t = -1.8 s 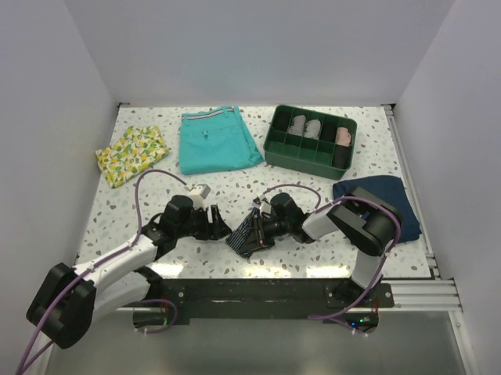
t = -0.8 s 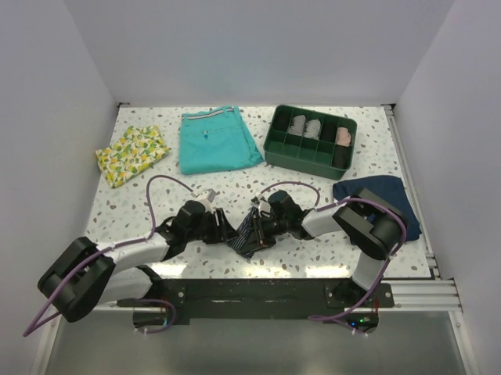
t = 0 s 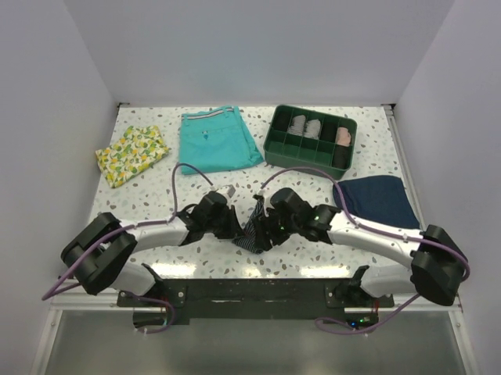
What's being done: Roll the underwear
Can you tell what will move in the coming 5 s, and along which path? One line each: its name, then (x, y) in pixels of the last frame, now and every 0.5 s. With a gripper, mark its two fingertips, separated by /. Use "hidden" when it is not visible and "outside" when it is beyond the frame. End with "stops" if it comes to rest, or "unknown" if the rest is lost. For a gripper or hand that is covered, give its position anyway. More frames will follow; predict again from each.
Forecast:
navy striped underwear: (256, 228) (261, 222) (261, 222) (261, 223) (263, 223) (265, 224) (266, 223) stops
robot's left gripper: (242, 234)/(244, 234) (243, 233)/(245, 233) (245, 233)/(246, 233) (245, 233)/(247, 233) (242, 232)/(246, 232) (212, 215)/(228, 213) (222, 212)/(236, 212) (236, 224)/(250, 227) (238, 225)/(252, 229) (249, 226)/(252, 227) (254, 227)/(255, 227)
robot's right gripper: (255, 246)/(266, 238) (254, 255)/(263, 242) (246, 250)/(255, 236) (252, 251)/(258, 242) (253, 249)/(256, 245) (253, 248)/(256, 245) (259, 245)/(262, 244) (255, 242)/(257, 243) (257, 243)/(259, 243) (258, 243)/(260, 243) (262, 242)/(274, 238)

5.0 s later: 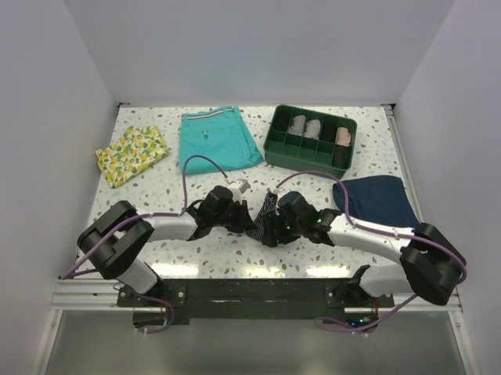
navy striped underwear: (268, 220) (269, 220) (270, 219) (270, 218) (269, 217) (268, 217) (258, 216) (232, 227) (219, 236) stops
robot's left gripper: (254, 227)/(255, 227) (257, 225)/(258, 226) (257, 226)/(258, 226) (257, 226)/(258, 226) (254, 223)/(255, 223) (246, 220)/(251, 220) (219, 208)/(233, 207) (194, 213)/(210, 210) (194, 220)/(210, 217) (198, 225)/(214, 222) (199, 233)/(214, 229)
robot's right gripper: (264, 242)/(277, 237) (267, 238)/(279, 227) (261, 246)/(271, 232) (261, 244)/(272, 231) (260, 240)/(267, 232) (257, 239)/(264, 233) (246, 236)/(252, 232) (223, 243)/(227, 239) (218, 256)/(221, 253) (225, 251)/(227, 250) (224, 250)/(227, 249)

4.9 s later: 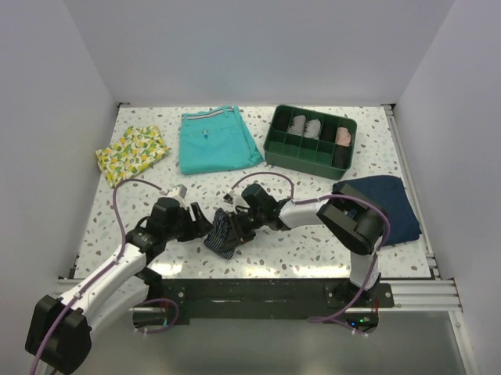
navy striped underwear: (222, 234) (224, 234) (225, 231) (228, 227) (230, 224) (232, 222) (234, 220) (232, 222) stops
robot's left gripper: (198, 231)/(213, 227) (202, 242)/(217, 237) (205, 242)/(214, 238) (213, 230)/(217, 229) (217, 226)/(221, 225) (220, 224)/(224, 224) (221, 224)/(225, 223) (214, 223)/(226, 220) (195, 207)/(214, 201) (200, 221)/(219, 216) (204, 227)/(222, 223)
robot's right gripper: (224, 250)/(227, 249) (224, 250)/(226, 249) (224, 249)/(227, 248) (234, 245)/(243, 239) (234, 245)/(243, 234) (228, 244)/(237, 231) (229, 242)/(236, 232) (230, 239)/(232, 237) (226, 242)/(229, 240) (229, 238)/(231, 238) (230, 236)/(232, 237)

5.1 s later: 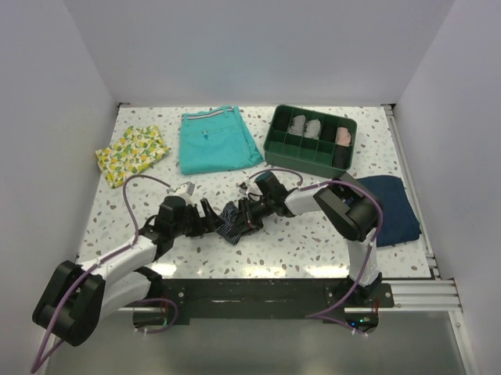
robot's left gripper: (206, 225)/(223, 221) (219, 220)/(223, 219) (221, 217)/(224, 217) (222, 217)/(225, 217) (224, 216)/(227, 216) (220, 217)/(228, 216) (198, 212)/(219, 208) (201, 219)/(221, 217) (209, 220)/(229, 219) (217, 216)/(230, 214) (228, 215)/(231, 215)
robot's right gripper: (230, 236)/(232, 237) (230, 235)/(235, 237) (230, 233)/(241, 223) (236, 231)/(246, 219) (230, 237)/(239, 225) (233, 233)/(235, 230) (226, 235)/(229, 233) (232, 231)/(234, 232) (233, 232)/(235, 233) (234, 233)/(237, 233) (236, 235)/(246, 233)

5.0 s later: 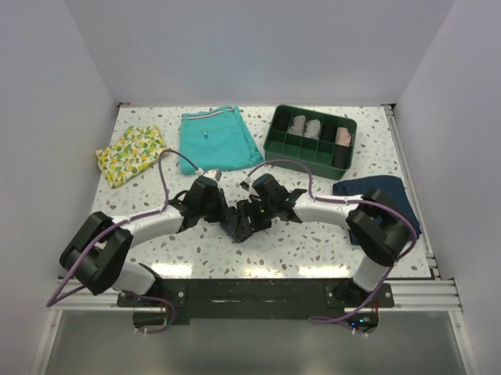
navy striped underwear: (234, 225) (234, 225) (235, 225) (237, 227) (238, 226) (235, 231) (233, 233) (234, 233) (234, 233) (236, 233) (242, 231)
robot's left gripper: (228, 215)/(231, 215) (229, 215)/(232, 214) (230, 215)/(233, 215) (232, 216)/(235, 215) (222, 215)/(234, 214) (208, 212)/(223, 209) (215, 218)/(230, 216) (219, 223)/(235, 221) (213, 227)/(229, 224) (220, 227)/(233, 223) (233, 222)/(238, 221)
robot's right gripper: (236, 236)/(247, 233) (240, 234)/(251, 224) (232, 235)/(243, 224) (239, 236)/(244, 232) (239, 238)/(244, 235) (234, 240)/(238, 239) (233, 242)/(236, 243) (234, 242)/(238, 243) (236, 242)/(240, 243) (236, 242)/(240, 243) (237, 242)/(247, 242)

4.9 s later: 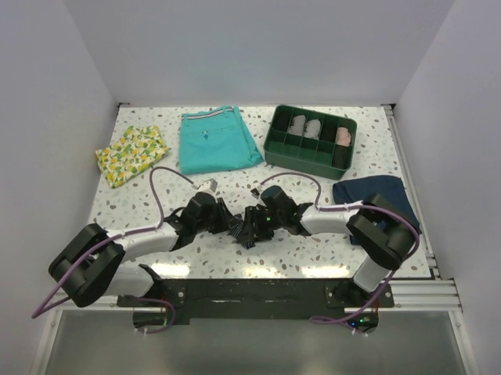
navy striped underwear: (242, 231) (245, 230) (245, 230) (243, 229) (246, 229) (246, 229) (246, 229) (247, 229) (262, 215) (281, 187) (305, 150)
robot's left gripper: (232, 222)/(237, 221) (237, 218)/(242, 218) (237, 218)/(243, 218) (237, 219)/(242, 218) (239, 219)/(244, 219) (239, 219)/(244, 219) (238, 218)/(243, 217) (224, 218)/(240, 215) (208, 219)/(225, 214) (206, 228)/(224, 223) (209, 230)/(226, 226)
robot's right gripper: (238, 242)/(246, 242) (252, 242)/(265, 234) (248, 234)/(260, 223) (238, 232)/(250, 222) (243, 239)/(256, 230) (244, 239)/(256, 230) (247, 236)/(251, 232) (248, 236)/(253, 233) (269, 237)/(275, 234) (284, 198)/(290, 197) (310, 149)/(317, 150)

